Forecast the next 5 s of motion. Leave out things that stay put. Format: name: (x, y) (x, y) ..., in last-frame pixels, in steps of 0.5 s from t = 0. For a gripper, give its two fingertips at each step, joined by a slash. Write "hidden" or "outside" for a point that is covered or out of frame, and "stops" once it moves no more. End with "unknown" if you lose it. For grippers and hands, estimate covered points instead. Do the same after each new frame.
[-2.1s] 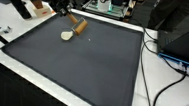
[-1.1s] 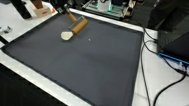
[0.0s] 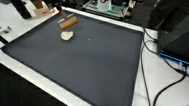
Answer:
wooden dough roller: (67, 20) (61, 19) (59, 18) (61, 17) (62, 17) (63, 18) (63, 19) (63, 19) (63, 19) (62, 18) (60, 17)
gripper: (57, 7)/(59, 10) (53, 4)/(55, 9) (51, 3)/(53, 9) (54, 4)/(55, 10) (56, 4)/(57, 10) (57, 6)/(59, 12) (57, 7)/(59, 14) (57, 8)/(59, 14) (56, 8)/(59, 14) (55, 8)/(58, 13) (51, 6)/(56, 11)

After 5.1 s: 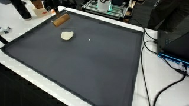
wooden dough roller: (60, 17) (60, 15) (61, 9) (64, 7) (66, 7) (65, 8) (63, 17) (61, 29) (63, 32) (64, 33) (65, 33)
gripper: (50, 5)/(56, 10) (49, 2)/(56, 4) outside outside outside outside (52, 3)/(60, 1) (53, 20)/(61, 18) (57, 24)/(63, 22) (58, 25)/(64, 23) (59, 25)/(65, 23)

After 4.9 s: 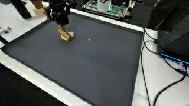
wooden dough roller: (65, 33) (67, 32) (68, 32) (69, 31) (70, 31) (71, 30) (72, 29) (71, 26) (71, 22) (70, 18) (69, 14)
gripper: (58, 25)/(65, 23) (60, 25)/(67, 22) (61, 25)/(67, 22) (62, 24)/(68, 22) (63, 24)/(69, 21) (64, 23)/(70, 20) (66, 22)/(71, 19) (65, 19)/(71, 16) (64, 14)/(70, 12) (61, 7)/(69, 6) (58, 1)/(67, 2)

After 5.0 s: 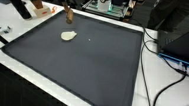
wooden dough roller: (69, 14) (64, 13) (64, 15) (62, 17) (60, 19) (58, 20) (58, 20) (58, 21) (57, 20) (57, 19) (55, 19)
gripper: (58, 1)/(67, 2) outside/(61, 2) (55, 3)/(61, 7) (54, 5)/(60, 11) (52, 8)/(56, 14) (51, 10)/(56, 16) (51, 11)/(55, 17) (51, 11)/(56, 17) (50, 11)/(55, 17) (48, 10)/(54, 15) (45, 8)/(53, 12)

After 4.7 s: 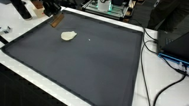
wooden dough roller: (56, 19) (55, 19) (59, 23) (67, 26) (73, 28) (78, 30) (81, 32) (82, 34) (80, 36) (78, 36) (77, 35)
gripper: (47, 9)/(54, 14) (44, 8)/(53, 12) (47, 11)/(55, 14) (54, 14)/(62, 15) (61, 18)/(68, 17) (67, 21)/(73, 19) (70, 24)/(75, 22) (71, 27)/(76, 25) (69, 28)/(74, 27) (67, 28)/(72, 26) (67, 28)/(71, 26)

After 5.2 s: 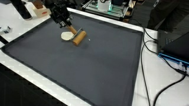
wooden dough roller: (77, 35) (76, 34) (74, 31) (71, 26) (68, 21) (65, 17) (61, 11) (60, 8) (62, 11) (68, 19) (71, 27)
gripper: (67, 28)/(71, 26) (65, 27)/(70, 25) (63, 25)/(68, 22) (60, 18)/(67, 16) (56, 10)/(64, 8) (54, 4)/(62, 2) outside outside outside (60, 11)/(66, 8) (65, 21)/(69, 16)

